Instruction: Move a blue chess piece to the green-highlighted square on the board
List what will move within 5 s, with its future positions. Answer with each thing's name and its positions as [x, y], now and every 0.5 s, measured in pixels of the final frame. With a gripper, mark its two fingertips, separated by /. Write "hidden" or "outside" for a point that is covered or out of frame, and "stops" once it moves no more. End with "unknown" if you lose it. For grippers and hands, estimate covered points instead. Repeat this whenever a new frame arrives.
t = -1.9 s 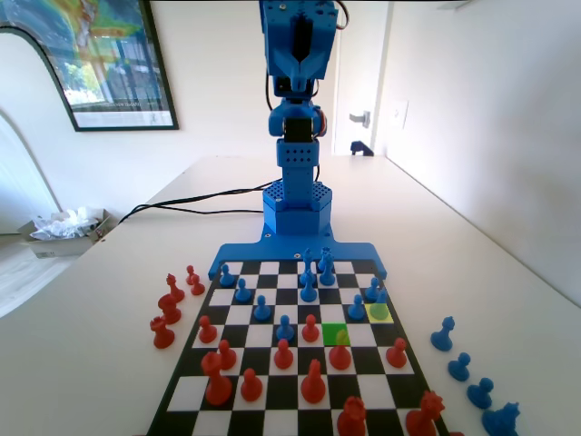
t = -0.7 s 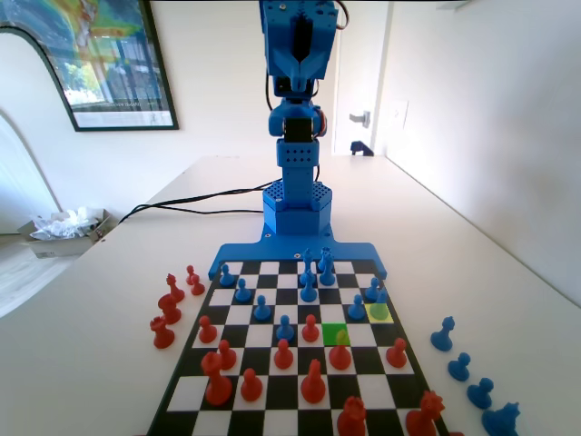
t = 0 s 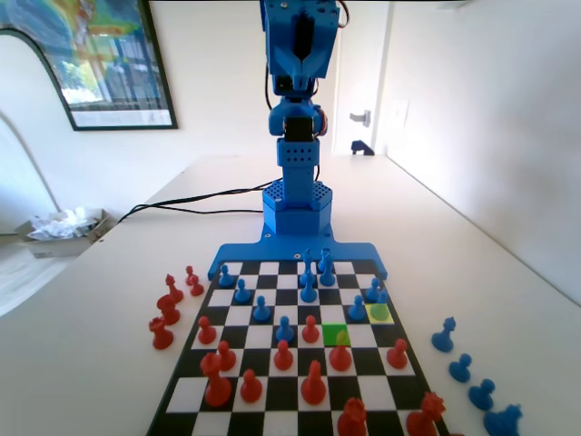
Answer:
gripper: [293, 112]/[293, 112] [296, 95]/[296, 95] [338, 92]/[338, 92] [376, 185]/[376, 185] [396, 260]/[396, 260] [387, 286]/[389, 286] [383, 301]/[399, 304] [376, 310]/[390, 313] [376, 315]/[388, 317] [374, 319]/[385, 321] [374, 317]/[376, 317]

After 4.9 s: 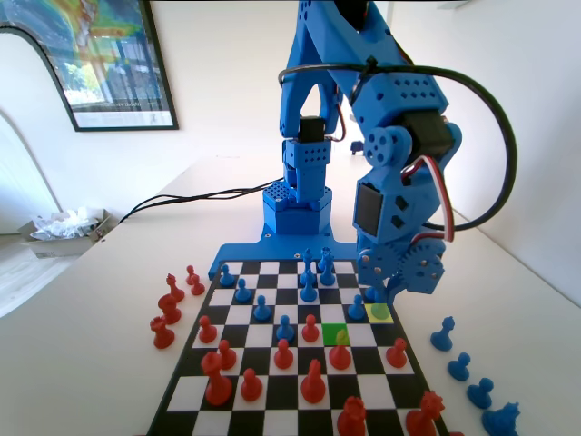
blue chess piece: [381, 306] [375, 311] [353, 314] [340, 315] [338, 315] [338, 320] [336, 324] stops
gripper: [374, 318]/[376, 318] [368, 322]/[370, 322] [342, 330]/[345, 331] [329, 330]/[331, 330] [329, 329]/[331, 330] [327, 336]/[329, 336] [328, 343]/[330, 344] [330, 340]/[332, 340] [329, 343]/[334, 344] [329, 341]/[342, 344] [337, 318]/[346, 320]

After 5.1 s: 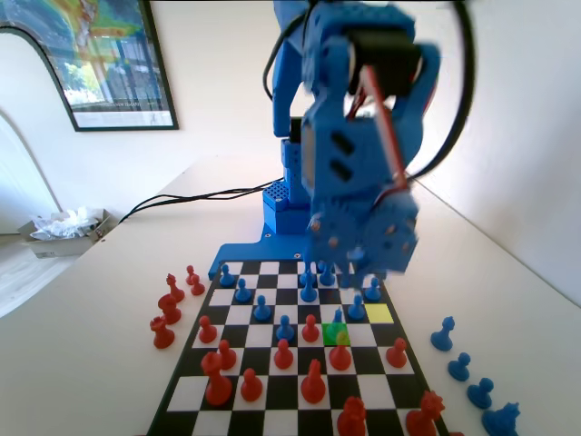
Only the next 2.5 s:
gripper: [342, 305]/[344, 305] [340, 187]/[340, 187] [311, 98]/[311, 98] [308, 125]/[308, 125] [296, 114]/[296, 114] [295, 113]/[300, 114]

